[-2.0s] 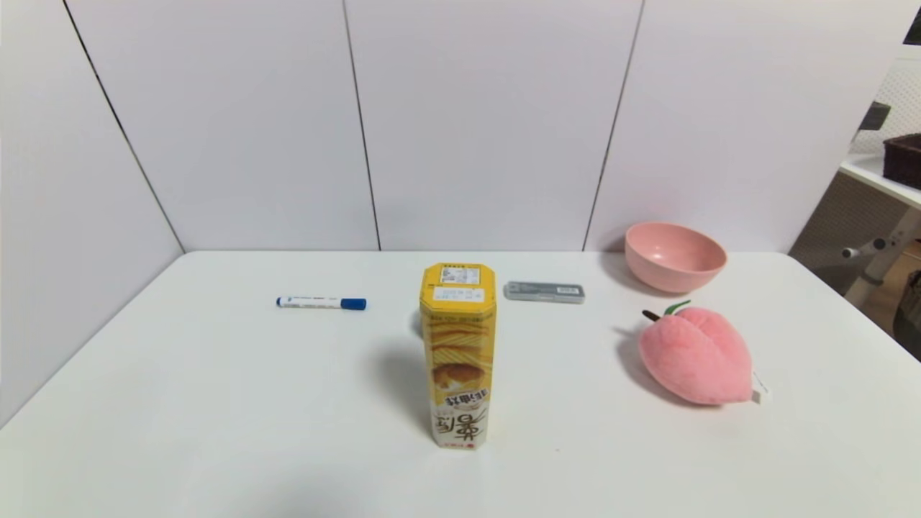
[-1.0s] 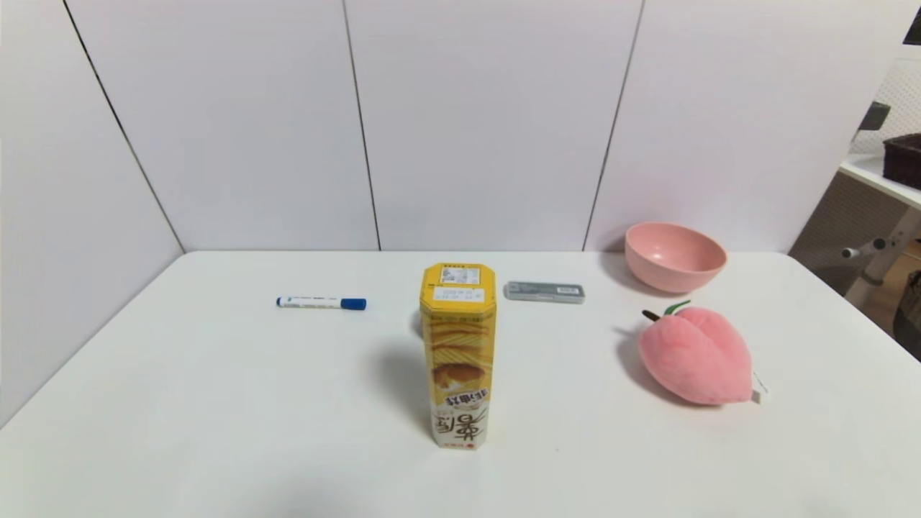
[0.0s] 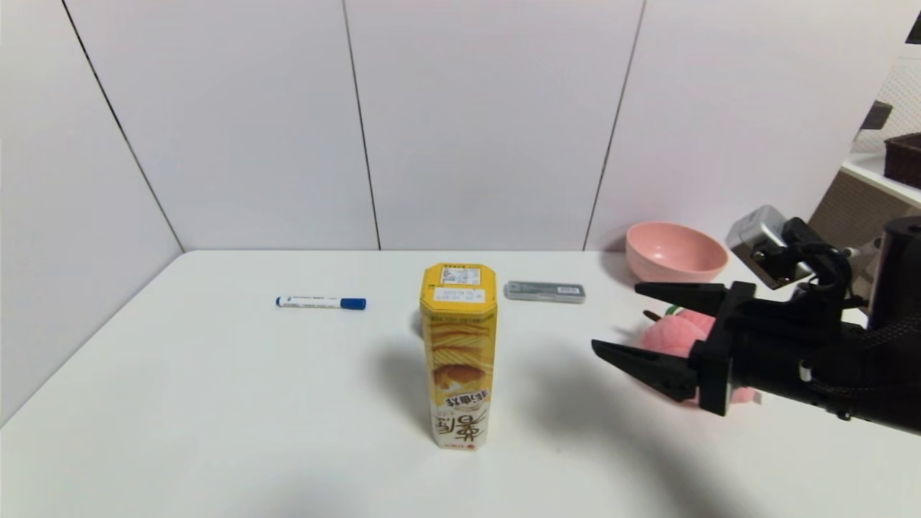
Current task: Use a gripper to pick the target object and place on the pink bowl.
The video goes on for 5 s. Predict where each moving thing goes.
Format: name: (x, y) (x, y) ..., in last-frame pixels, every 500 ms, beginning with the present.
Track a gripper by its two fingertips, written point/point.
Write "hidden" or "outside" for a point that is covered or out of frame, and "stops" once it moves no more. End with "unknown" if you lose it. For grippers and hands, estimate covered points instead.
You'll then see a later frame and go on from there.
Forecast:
yellow chip box: (459, 354) (459, 354) (459, 354) (457, 354) (451, 353) (449, 351) (450, 342) (454, 321) (485, 280) (590, 194) (657, 155)
robot's right gripper: (592, 351)/(635, 295) (524, 329)/(557, 267) (499, 319)/(531, 257) (463, 355)/(495, 279) (430, 380)/(465, 306) (408, 369)/(444, 304) (403, 352)/(431, 307) (411, 336)/(428, 308) (459, 281)/(476, 259) (574, 176)/(592, 167) (641, 128)/(662, 122)

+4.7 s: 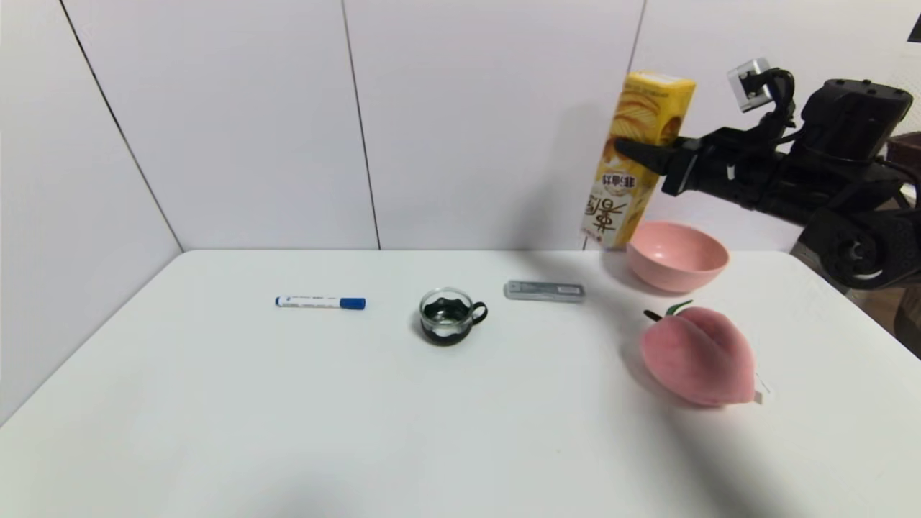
yellow chip box: (636, 160) (675, 150) (690, 164) (702, 179) (715, 194) (701, 198) (687, 208) (685, 214) stops
robot's right gripper: (615, 145)/(634, 138) (659, 131)/(680, 124) (691, 148)/(713, 143) (705, 174)/(727, 169) (701, 177)/(722, 172) (686, 182)/(706, 177) (672, 189)/(695, 183) (670, 188)/(706, 178) (741, 158)/(793, 147) (878, 207)/outside outside

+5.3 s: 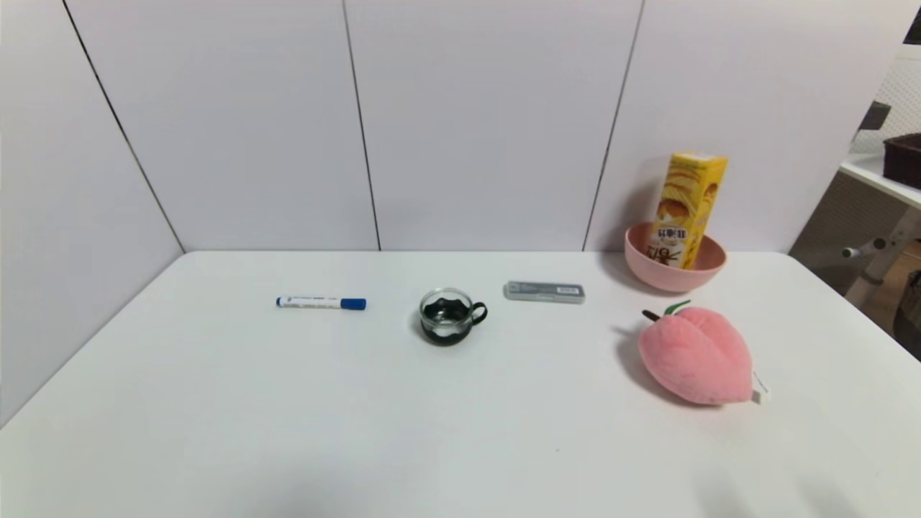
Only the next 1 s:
robot's right gripper: outside (905, 512)/outside outside

